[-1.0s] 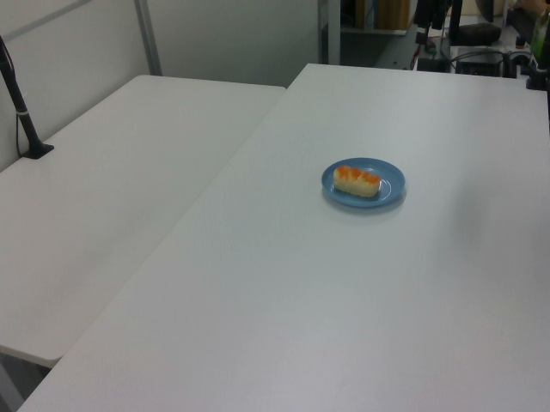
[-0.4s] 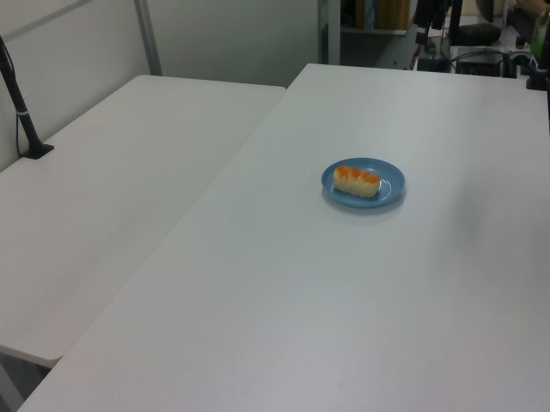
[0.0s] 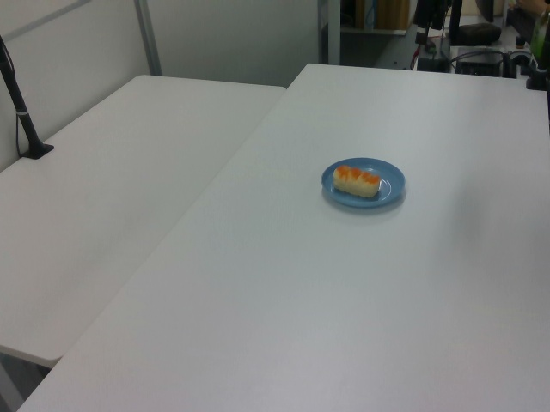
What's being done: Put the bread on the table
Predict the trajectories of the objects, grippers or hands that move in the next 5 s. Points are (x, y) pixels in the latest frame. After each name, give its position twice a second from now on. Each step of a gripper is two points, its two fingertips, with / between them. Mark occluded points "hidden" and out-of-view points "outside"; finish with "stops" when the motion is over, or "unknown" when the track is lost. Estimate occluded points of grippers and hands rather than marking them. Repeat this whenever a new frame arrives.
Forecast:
bread roll with orange top: (357, 181) (357, 181) (357, 181) (357, 181) (357, 181) (357, 181) (357, 181) (357, 181) (357, 180) (344, 148) (331, 140)
gripper: (436, 29)/(421, 43) (435, 32)/(420, 47) (432, 35)/(422, 50) (431, 35)/(421, 50) (431, 35)/(422, 50) (417, 57)/(410, 73) (384, 118)/(373, 134) (366, 154)/(350, 169) (362, 176)/(352, 190) (347, 151)/(342, 156) (328, 139)/(322, 144)

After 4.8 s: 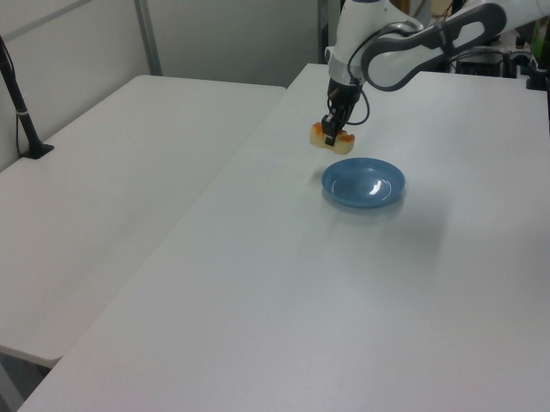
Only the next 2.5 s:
gripper: (335, 139)/(330, 144) (332, 137)/(327, 143) (335, 144)/(327, 153) (345, 106)/(326, 119) (393, 42)/(371, 53) (424, 31)/(403, 42)

